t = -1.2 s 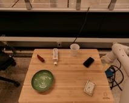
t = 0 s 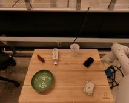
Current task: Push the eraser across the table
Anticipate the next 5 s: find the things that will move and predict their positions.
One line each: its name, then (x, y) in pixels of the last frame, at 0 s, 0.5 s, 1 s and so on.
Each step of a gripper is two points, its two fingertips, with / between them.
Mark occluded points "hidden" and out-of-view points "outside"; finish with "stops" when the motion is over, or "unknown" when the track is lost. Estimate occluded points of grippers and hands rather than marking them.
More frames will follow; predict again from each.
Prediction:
black eraser: (89, 62) (89, 62) (89, 62) (89, 62) (89, 62) (89, 62) (88, 62) (86, 62) (84, 61) (81, 61) (79, 61)
robot's right gripper: (103, 70)/(100, 60) (102, 69)/(100, 62) (100, 65)/(100, 64) (99, 65)/(99, 64) (97, 65)/(97, 64) (95, 65)/(95, 65) (93, 64)/(93, 64) (91, 64)/(90, 63) (89, 63)/(88, 63) (86, 63)/(86, 62) (84, 62)/(83, 62)

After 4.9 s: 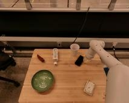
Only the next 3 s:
black eraser: (79, 61) (78, 60) (75, 60) (74, 60) (72, 60) (71, 59) (71, 58)
robot's right gripper: (84, 63)/(84, 62) (82, 62)/(82, 61) (79, 62)/(79, 61) (77, 62)/(77, 62) (76, 62)/(75, 62) (74, 62)/(74, 61) (73, 61)/(73, 61)

